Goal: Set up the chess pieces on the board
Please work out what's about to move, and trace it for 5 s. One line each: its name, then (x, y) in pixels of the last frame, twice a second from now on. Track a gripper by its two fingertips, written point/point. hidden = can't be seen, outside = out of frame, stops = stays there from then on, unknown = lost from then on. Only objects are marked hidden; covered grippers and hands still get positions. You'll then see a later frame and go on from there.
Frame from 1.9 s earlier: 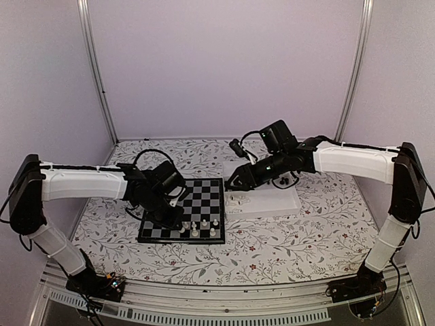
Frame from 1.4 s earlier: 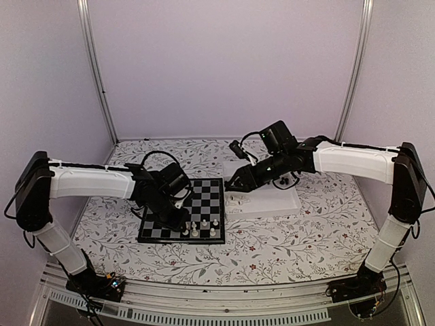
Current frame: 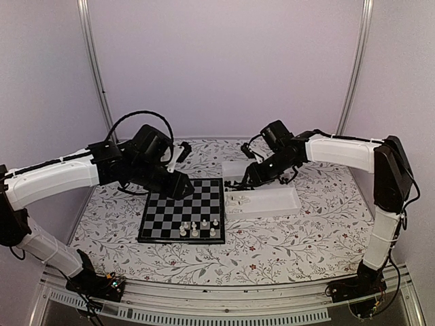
white chess piece: (236, 211) (236, 211) (242, 210) (250, 208) hidden hidden (257, 213) hidden hidden hidden (256, 207)
robot's left gripper: (182, 188)/(193, 191) (191, 185)/(201, 188) (191, 185)/(201, 187) (192, 186)/(203, 188) (195, 189)/(205, 191) (195, 190)/(205, 193) (198, 188)/(208, 190) (200, 186)/(210, 188) (200, 188)/(210, 190) (200, 186)/(210, 188) (212, 179)/(221, 180)
robot's right gripper: (242, 185)/(249, 184) (242, 198)/(250, 196) (239, 198)/(249, 197) (245, 206)/(256, 203) (252, 210)/(265, 206) (257, 216)/(268, 212) (251, 207)/(258, 204) (249, 213)/(262, 209) (248, 214)/(258, 211) (261, 216)/(263, 216) (251, 199)/(253, 198)

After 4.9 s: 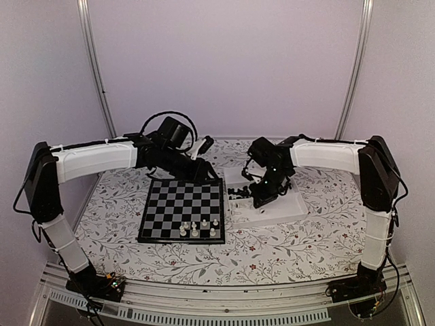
white chess piece: (260, 209) (231, 190) (224, 176) (218, 163) (211, 150) (210, 152) (208, 154) (207, 159) (207, 167) (192, 192) (172, 215)
robot's left gripper: (209, 180)/(218, 181) (223, 183)/(229, 182) (214, 183)/(219, 180) (200, 165)/(203, 166) (213, 156)/(215, 157) (217, 154)/(217, 155) (215, 160)/(216, 162) (216, 168)/(217, 170) (214, 168)/(218, 173) (154, 156)/(170, 160) (122, 174)/(145, 169)
robot's right gripper: (256, 206)/(258, 206) (231, 190)/(233, 189) (225, 180)/(226, 178) (210, 150)/(211, 150) (206, 142)/(207, 142) (206, 145)/(207, 144) (211, 149)/(216, 146) (209, 159)/(214, 157) (209, 161)/(210, 160) (191, 175)/(192, 174) (161, 204)/(162, 202)

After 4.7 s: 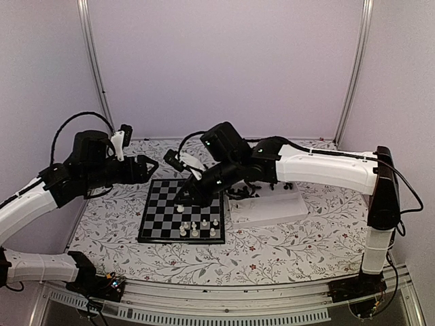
white chess piece: (180, 207) (166, 220) (162, 230) (169, 234) (173, 232) stops
robot's left gripper: (137, 165)/(158, 164) (121, 172)/(142, 167) (120, 172)/(141, 167) (120, 171)/(140, 165) (122, 172)/(141, 166) (122, 172)/(141, 166) (123, 172)/(142, 166) (122, 172)/(141, 167) (134, 180)/(147, 181) (152, 176)/(163, 176) (158, 173)/(168, 174)
robot's right gripper: (177, 199)/(178, 197) (154, 213)/(155, 210) (157, 227)/(158, 225) (165, 229)/(166, 227) (170, 226)/(171, 224) (171, 227)/(172, 225) (169, 228)/(172, 224) (166, 228)/(171, 220) (194, 197)/(201, 191) (249, 194)/(253, 193) (245, 215)/(249, 214)

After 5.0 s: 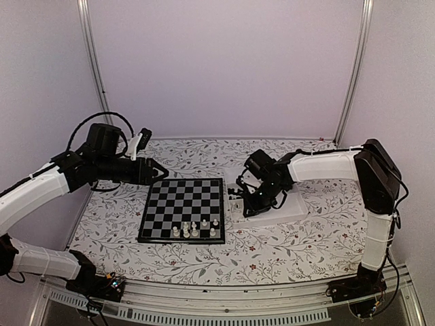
white chess rook: (235, 206) (235, 206) (235, 206) (234, 206) (233, 205) (233, 205) (233, 205) (232, 204) (207, 189) (167, 217) (161, 221)
robot's left gripper: (158, 173)/(168, 174) (158, 173)/(169, 173) (158, 173)/(169, 173) (158, 173)/(169, 173) (156, 173)/(167, 173) (156, 174)/(167, 174) (155, 175)/(166, 175) (155, 176)/(166, 176) (134, 191)/(148, 189) (120, 160)/(134, 153) (114, 168)/(128, 161)
robot's right gripper: (245, 215)/(249, 214) (228, 200)/(233, 199) (229, 201)/(233, 200) (230, 202)/(234, 201) (229, 202)/(233, 200) (230, 202)/(234, 200) (231, 203)/(236, 202) (231, 202)/(233, 201) (204, 187)/(206, 186) (166, 215)/(168, 214) (163, 219)/(164, 218)

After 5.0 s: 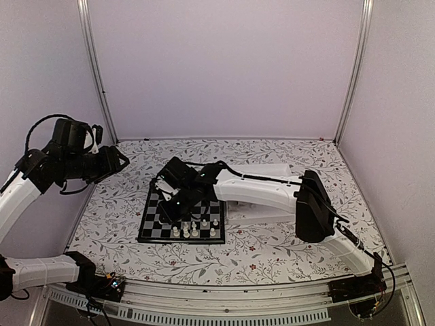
white chess rook: (161, 221) hidden (176, 217) (176, 217) (176, 217) (175, 216) (166, 220) (150, 228) (149, 231) stops
robot's left gripper: (114, 168)/(128, 161) (116, 177)/(130, 169) (131, 196)/(142, 193) (161, 207)/(171, 207) (171, 209)/(181, 211) (173, 215)/(180, 216) (164, 211)/(167, 212) (145, 228)/(149, 229) (144, 230)/(150, 231) (143, 230)/(149, 231) (143, 217)/(152, 217)
robot's right gripper: (163, 218)/(165, 218) (174, 215)/(178, 214) (191, 207)/(199, 204) (214, 197)/(223, 194) (216, 200)/(226, 197) (217, 201)/(227, 198) (217, 201)/(226, 198) (211, 199)/(220, 197) (211, 200)/(220, 198) (211, 201)/(220, 198) (217, 204)/(227, 201)

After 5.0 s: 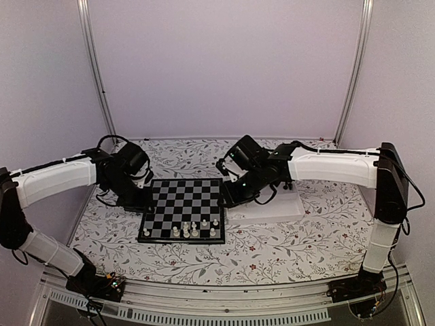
robot's left gripper: (145, 212)/(154, 212) (173, 191)/(181, 192) (184, 186)/(192, 188) (185, 186)/(192, 188) (184, 188)/(192, 189) (186, 187)/(194, 189) (208, 188)/(216, 188) (221, 188)/(227, 186) (217, 183)/(223, 182) (210, 181)/(216, 180) (209, 182)/(215, 181)
robot's right gripper: (220, 203)/(229, 201) (243, 204)/(250, 202) (241, 218)/(249, 215) (247, 212)/(253, 210) (246, 216)/(255, 212) (251, 217)/(254, 216) (249, 204)/(252, 203) (239, 189)/(242, 188) (240, 186)/(243, 186) (269, 212)/(273, 209) (270, 211)/(278, 206)

